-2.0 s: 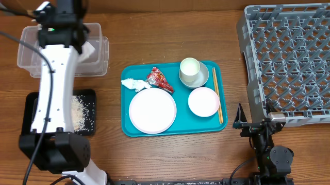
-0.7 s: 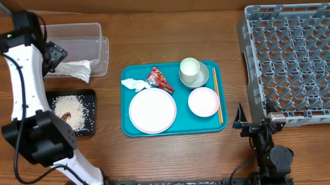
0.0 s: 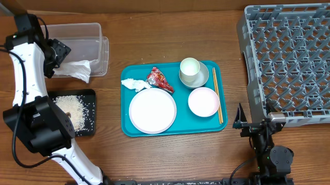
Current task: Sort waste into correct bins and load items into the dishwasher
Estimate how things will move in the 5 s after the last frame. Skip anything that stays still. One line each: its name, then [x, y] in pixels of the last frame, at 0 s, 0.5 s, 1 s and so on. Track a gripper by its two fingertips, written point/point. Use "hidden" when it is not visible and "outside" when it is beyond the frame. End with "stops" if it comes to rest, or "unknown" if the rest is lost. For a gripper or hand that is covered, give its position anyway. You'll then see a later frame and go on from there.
white paper napkin: [72, 70] [74, 70] [76, 71] [75, 71] [72, 71] [72, 60] [76, 49] [77, 54] stops
robot's left gripper: [55, 71]/[66, 55] [63, 69]/[68, 62] [63, 69]/[66, 65] [61, 67]/[64, 64] [61, 62]/[61, 62] [64, 44]/[64, 44] [59, 42]/[67, 24] [90, 34]/[99, 21] [144, 55]/[161, 52] [133, 70]/[148, 69] [133, 84]/[147, 82]

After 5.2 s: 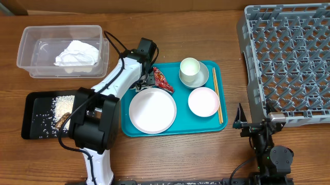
small crumpled white tissue: [136, 84] hidden hidden hidden [64, 59] [64, 59] [64, 59] [64, 59] [64, 59] hidden [62, 60]
red snack wrapper: [159, 80] [159, 80] [159, 80] [159, 80] [159, 80] [159, 80] [163, 83] [155, 75] [100, 33] [77, 61] [76, 61]
robot's left gripper: [135, 83]/[147, 82] [139, 78]/[139, 78] [98, 25]/[98, 25] [53, 40]/[76, 25] [116, 49]/[139, 39] [153, 74]/[168, 68] [161, 84]/[170, 79] [155, 69]/[155, 69] [88, 29]/[89, 28] [59, 54]/[73, 36] [37, 51]/[51, 25]

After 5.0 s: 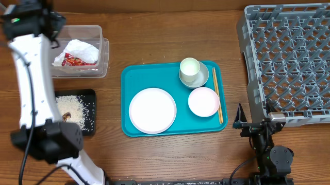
robot's left gripper: [37, 51]/[51, 25] [18, 67]/[30, 40] stops
robot's right gripper: [239, 104]/[267, 103] [239, 104]/[267, 103] [219, 126]/[228, 109] [228, 116]/[229, 110] [220, 89]/[239, 97] [186, 101]/[210, 101] [181, 96]/[200, 96] [184, 102]/[197, 103] [188, 105]/[195, 105] [188, 96]/[188, 96] [187, 99]/[197, 100]

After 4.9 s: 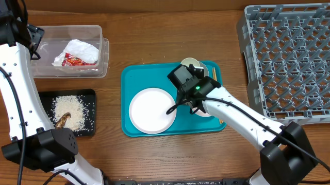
small pink bowl: [204, 102] [204, 102] [204, 101] [205, 98] [239, 64] [323, 42] hidden hidden hidden hidden hidden
robot's right gripper: [186, 96]/[196, 97] [188, 102]/[195, 102] [189, 104]/[193, 104] [193, 103]/[193, 103] [214, 56]/[214, 56] outside outside outside outside outside outside

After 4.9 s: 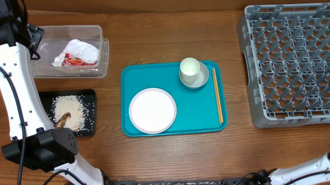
robot's right gripper: outside outside outside outside outside [197, 43]/[213, 44] [180, 67]/[191, 65] [184, 68]/[187, 68] [200, 41]/[200, 41] outside outside

